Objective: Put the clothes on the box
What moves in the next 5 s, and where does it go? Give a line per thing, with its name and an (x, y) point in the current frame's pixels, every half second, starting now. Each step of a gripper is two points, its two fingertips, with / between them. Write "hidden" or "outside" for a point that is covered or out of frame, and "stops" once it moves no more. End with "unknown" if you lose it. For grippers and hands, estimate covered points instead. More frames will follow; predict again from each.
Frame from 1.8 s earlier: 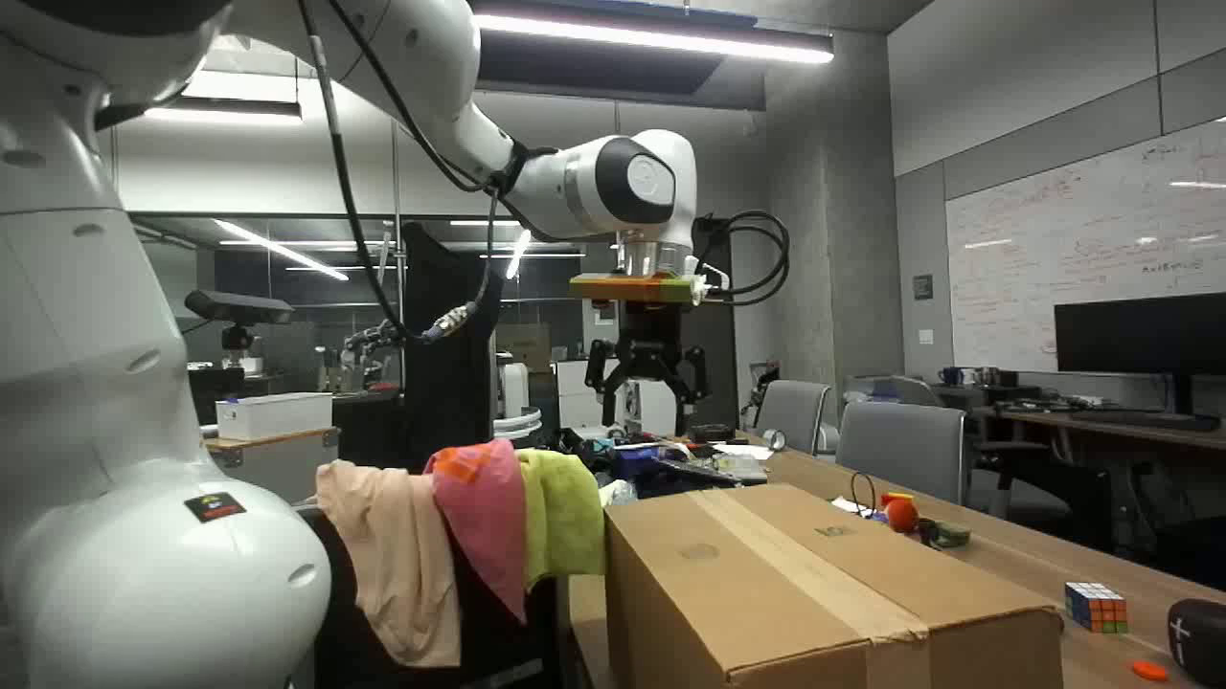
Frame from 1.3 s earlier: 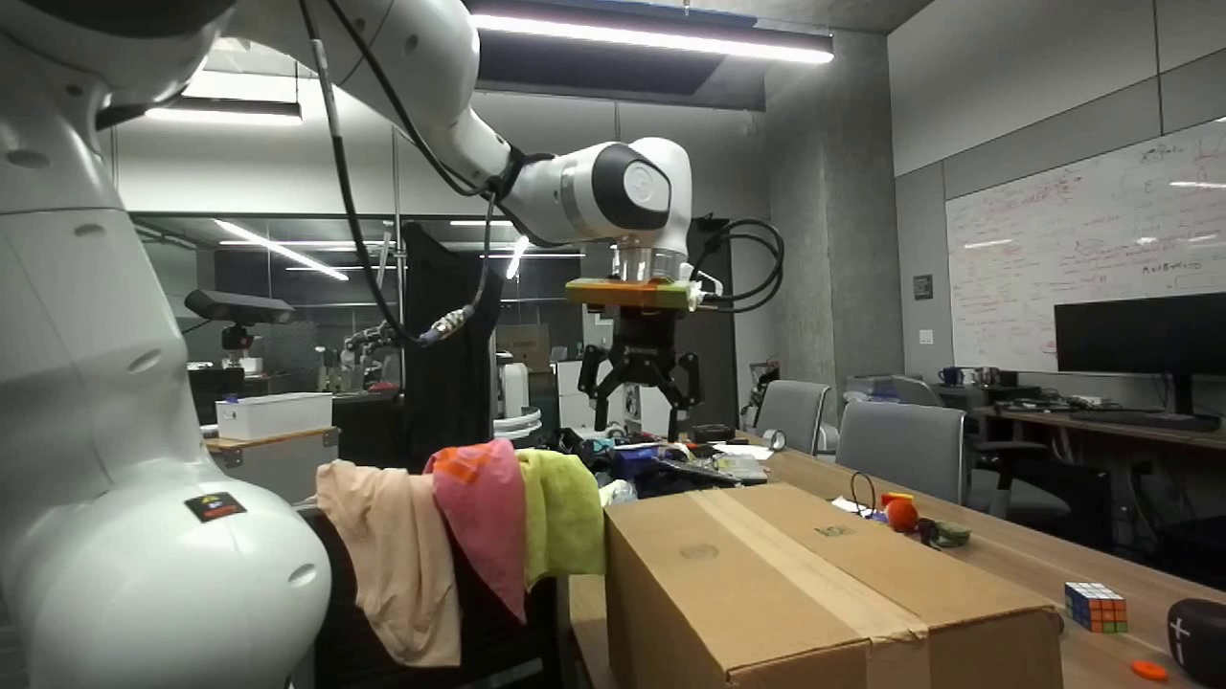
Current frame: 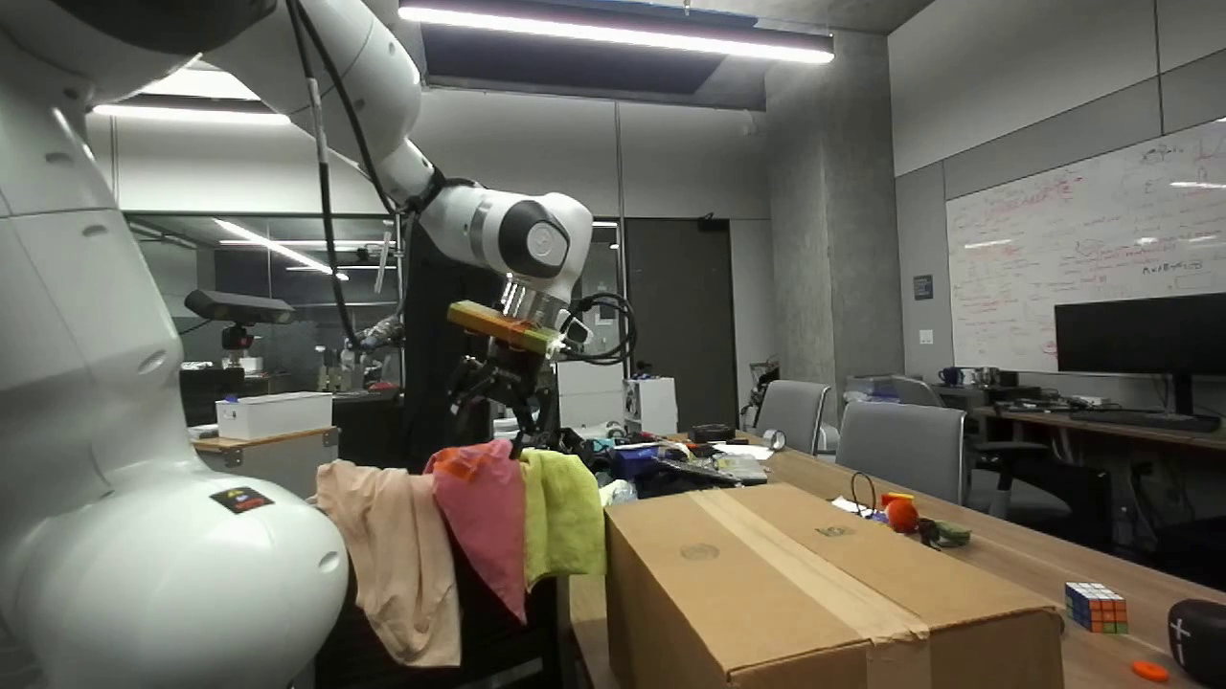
peach cloth: (395, 559) (395, 559) (395, 559) (395, 559) (395, 560) (396, 561) (398, 562) (395, 565) (391, 557) (390, 523) (393, 467)
gripper: (514, 459)/(459, 437) (471, 467)/(416, 451) (434, 471)/(378, 455) (415, 482)/(357, 468) (403, 487)/(345, 476) (396, 483)/(339, 473) (404, 503)/(346, 494) (394, 498)/(363, 493) (390, 481)/(386, 481) (403, 440)/(399, 439) (400, 386)/(396, 387)

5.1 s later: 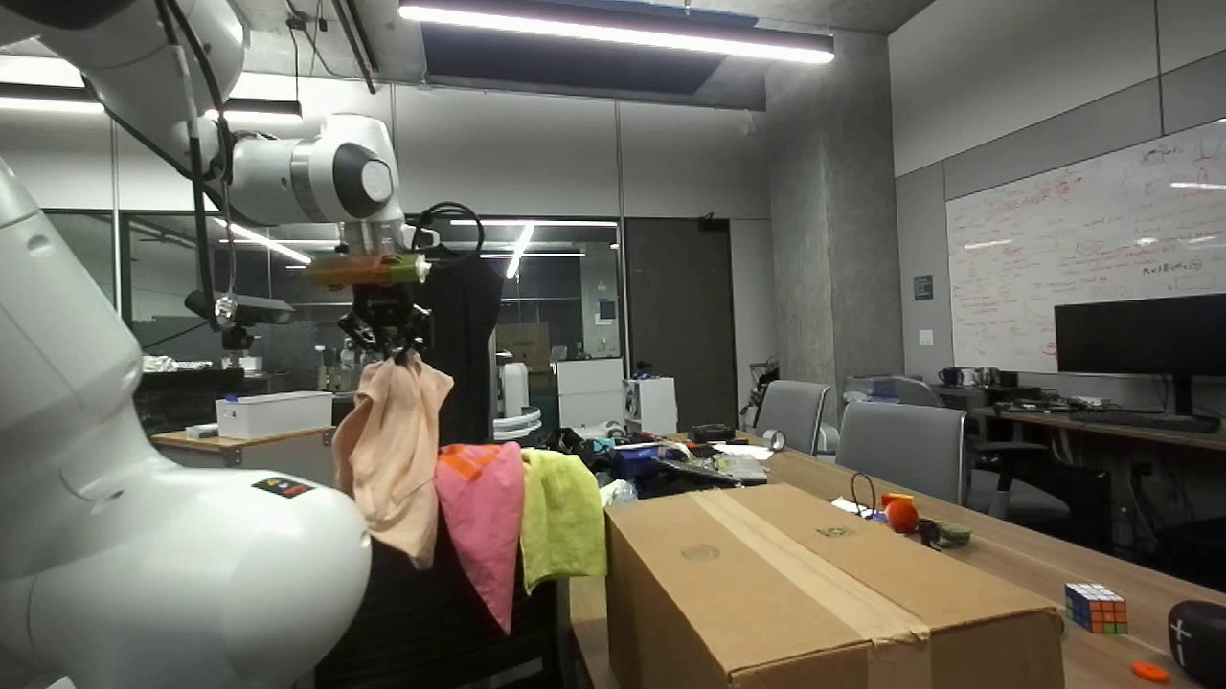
peach cloth: (393, 452) (396, 399) (440, 361) (519, 317) (624, 321) (713, 370) (799, 425) (837, 526) (843, 547) stops
gripper: (399, 372)/(395, 372) (396, 318)/(392, 319) (435, 285)/(431, 286) (517, 232)/(514, 233) (620, 228)/(616, 229) (718, 251)/(716, 252) (778, 261)/(775, 264) (781, 259)/(767, 273) (684, 315)/(657, 329) (592, 362)/(556, 367) (526, 408)/(478, 410)

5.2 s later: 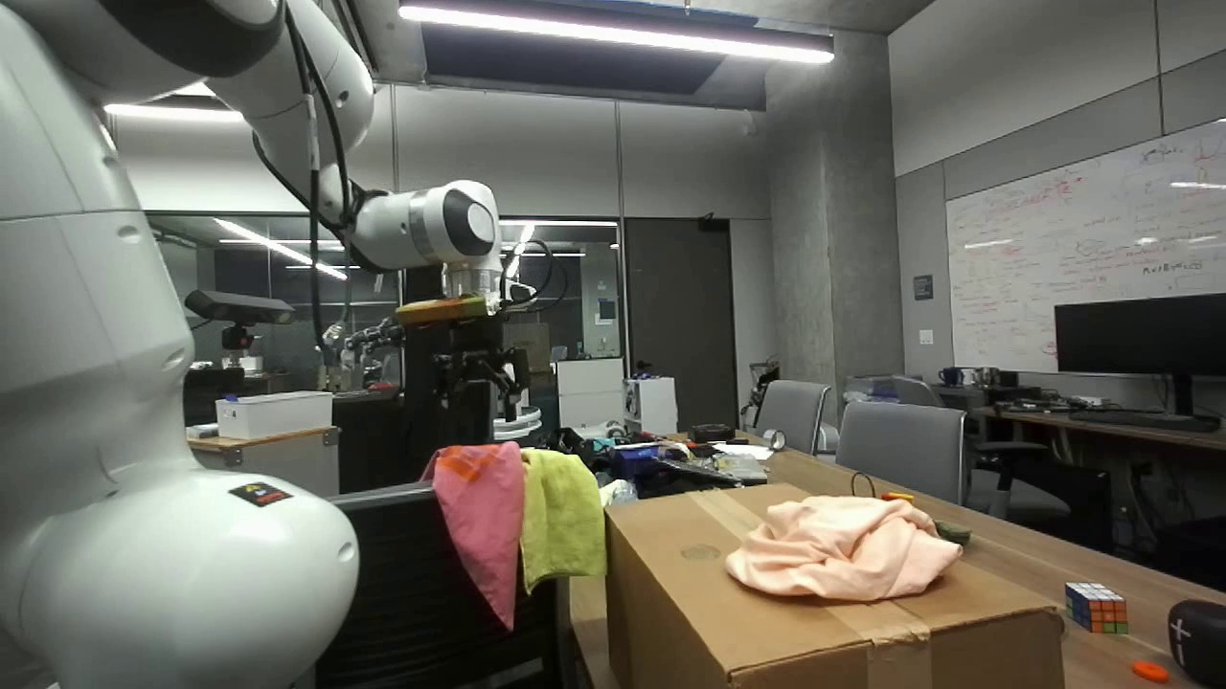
pink cloth with orange print: (481, 522) (481, 522) (481, 522) (481, 524) (478, 515) (474, 500) (478, 457) (496, 406) (552, 376) (627, 366) (684, 438)
gripper: (511, 420)/(460, 424) (497, 438)/(443, 442) (494, 451)/(441, 454) (495, 462)/(442, 465) (490, 470)/(458, 472) (482, 453)/(476, 453) (484, 392)/(479, 393) (498, 350)/(493, 352) (556, 316)/(551, 318) (635, 301)/(631, 302) (685, 307)/(676, 311)

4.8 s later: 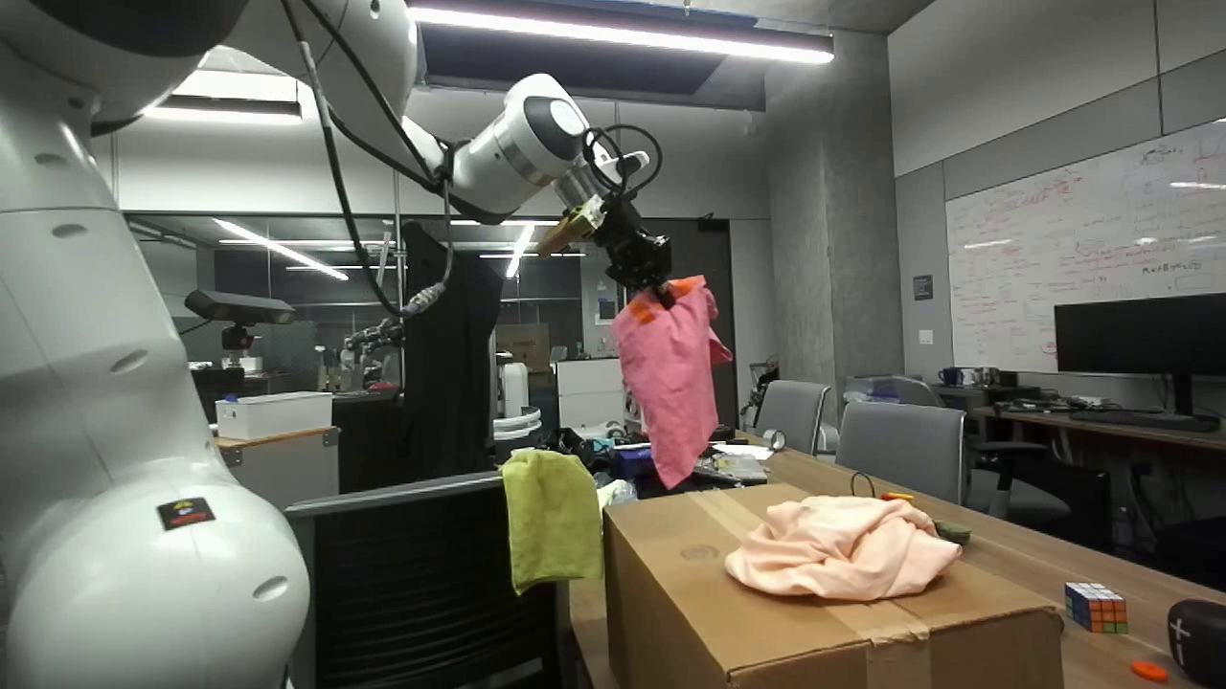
pink cloth with orange print: (670, 371) (703, 526) stops
yellow-green cloth: (554, 519) (554, 519) (554, 519) (554, 519) (554, 519) (554, 519) (554, 519) (554, 519) (552, 519) (562, 504) (589, 472)
gripper: (672, 305)/(668, 306) (692, 306)/(670, 314) (648, 328)/(611, 345) (562, 367)/(517, 378) (538, 402)/(487, 405) (560, 426)/(510, 429) (557, 444)/(508, 445) (553, 463)/(503, 465) (558, 468)/(508, 472) (551, 467)/(526, 470) (551, 449)/(545, 450)

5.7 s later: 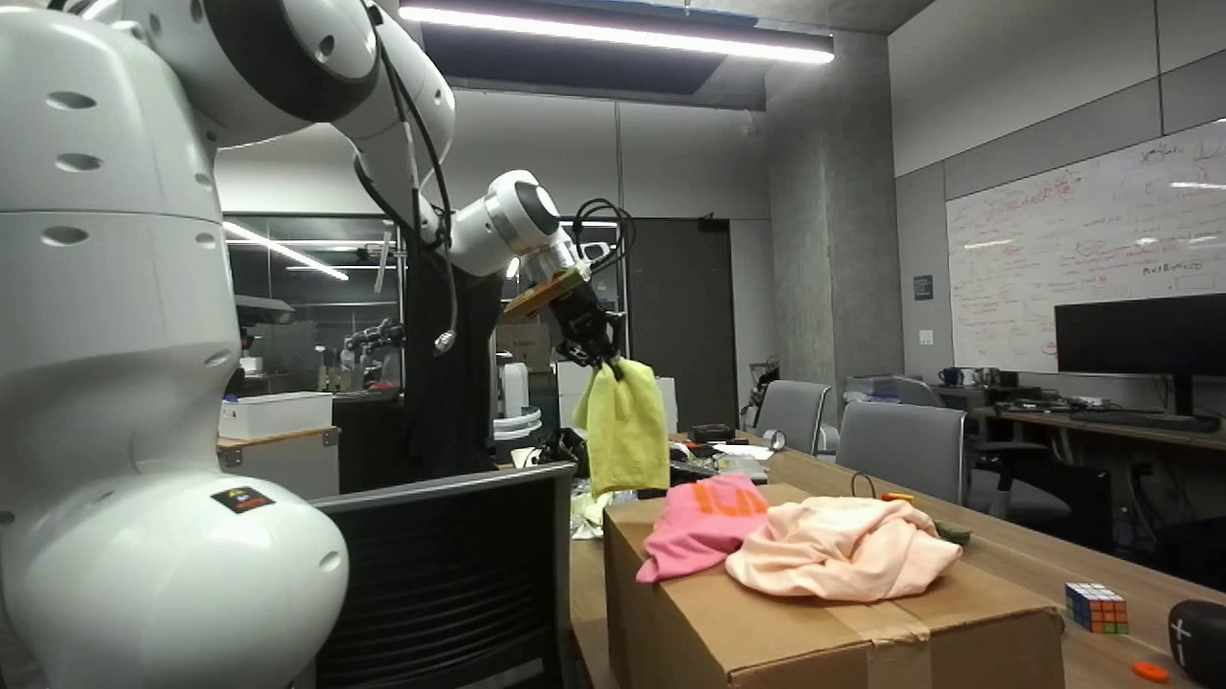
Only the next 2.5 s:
yellow-green cloth: (625, 429) (711, 406) (760, 426) (776, 505) stops
gripper: (619, 378)/(614, 381) (706, 351)/(701, 353) (756, 340)/(749, 343) (746, 351)/(716, 362) (688, 395)/(634, 406) (647, 403)/(580, 418)

